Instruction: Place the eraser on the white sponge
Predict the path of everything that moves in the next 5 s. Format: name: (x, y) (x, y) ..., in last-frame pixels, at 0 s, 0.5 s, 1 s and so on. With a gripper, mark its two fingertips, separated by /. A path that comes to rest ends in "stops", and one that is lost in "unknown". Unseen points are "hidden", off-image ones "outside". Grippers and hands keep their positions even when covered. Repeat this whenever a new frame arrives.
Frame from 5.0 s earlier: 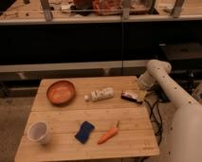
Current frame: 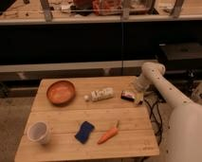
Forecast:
robot's right gripper: (132, 101)/(127, 85) (132, 101)/(126, 85) (131, 101)/(126, 85) (131, 101)/(125, 85) (131, 100)/(125, 85) (131, 100)/(125, 85) (130, 100)/(125, 85) (130, 100)/(124, 85) (130, 100)/(124, 85) (130, 100)/(125, 86) (130, 99)/(128, 94)

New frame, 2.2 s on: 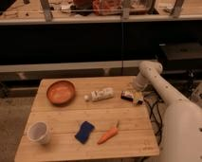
robot's right gripper: (131, 100)/(125, 85) (131, 100)/(125, 85) (130, 100)/(125, 85) (130, 100)/(124, 85) (130, 100)/(124, 85) (131, 101)/(127, 91) (130, 97)/(129, 95) (128, 95)/(128, 95) (128, 96)/(127, 95) (128, 95)/(128, 94) (129, 94)/(129, 94)

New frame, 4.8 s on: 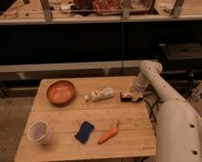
black and white eraser: (132, 97) (132, 96) (133, 96) (132, 95) (131, 94) (131, 93) stops
robot's right gripper: (128, 95)/(128, 94) (129, 94)/(129, 93) (129, 94)/(129, 93) (129, 97)/(126, 90) stops

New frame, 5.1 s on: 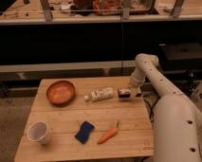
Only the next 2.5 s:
robot's right gripper: (127, 93)/(126, 91) (126, 93)/(125, 91) (127, 96)/(123, 89) (126, 97)/(122, 89) stops

